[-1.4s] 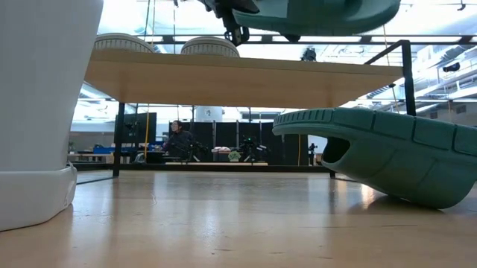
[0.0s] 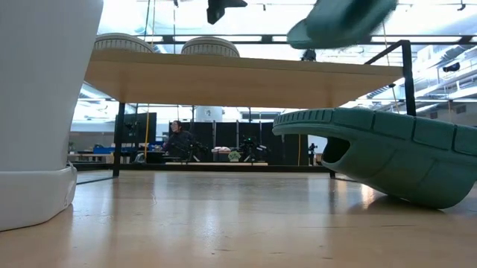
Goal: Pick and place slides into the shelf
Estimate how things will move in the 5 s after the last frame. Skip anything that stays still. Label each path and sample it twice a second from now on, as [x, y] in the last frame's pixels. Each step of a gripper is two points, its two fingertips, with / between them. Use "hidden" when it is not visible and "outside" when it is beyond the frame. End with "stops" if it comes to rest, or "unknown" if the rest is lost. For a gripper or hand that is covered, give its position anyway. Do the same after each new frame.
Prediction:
green slide sandal: [344, 16] [342, 24] [340, 32] [338, 39] [340, 37] [342, 34] [344, 31] [354, 32] [360, 32] [359, 32] [364, 32]

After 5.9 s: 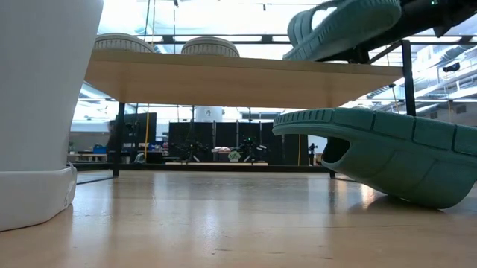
green slide sandal: [344, 29] [357, 31] [357, 30] [357, 28] [357, 28] [357, 28] [358, 32] stops
right gripper: [320, 59]/[320, 44] [338, 59]/[334, 43] [345, 57]/[340, 42] [358, 51]/[351, 36] [368, 45]/[362, 30] [371, 46]/[366, 32] [372, 46]/[368, 29] outside outside outside outside

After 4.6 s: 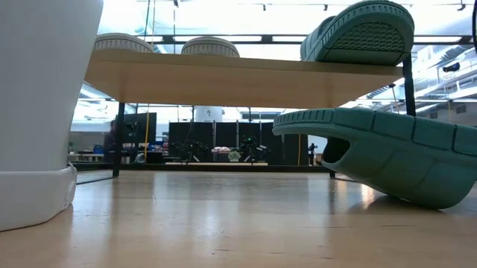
green slide sandal: [402, 154] [402, 154] [394, 154] [385, 156] [384, 160] [384, 162] [393, 161] [400, 154] [405, 144] [410, 134] [415, 140]

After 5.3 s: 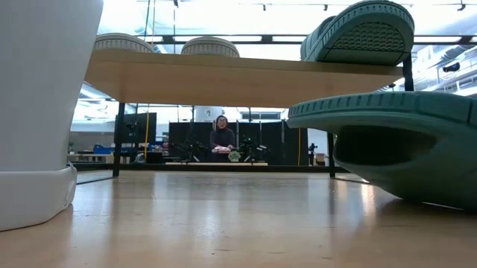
green slide sandal: [418, 147] [417, 149] [415, 154] [413, 159] [423, 133] [452, 58] hidden hidden hidden hidden hidden

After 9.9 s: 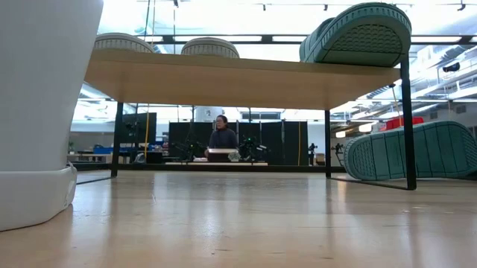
green slide sandal: [412, 151] [412, 151] [412, 151] [412, 151] [412, 151] [412, 151] [412, 151] [413, 152] [405, 132] [378, 67] [356, 36]
right gripper: outside [405, 13]/[409, 12] [411, 54]/[420, 51] [404, 77]/[415, 77] [401, 95]/[415, 92] [398, 113]/[417, 106] [395, 124]/[417, 115] [422, 145]/[438, 144] [419, 130]/[430, 131] [390, 63]/[398, 63] [368, 31]/[376, 30]

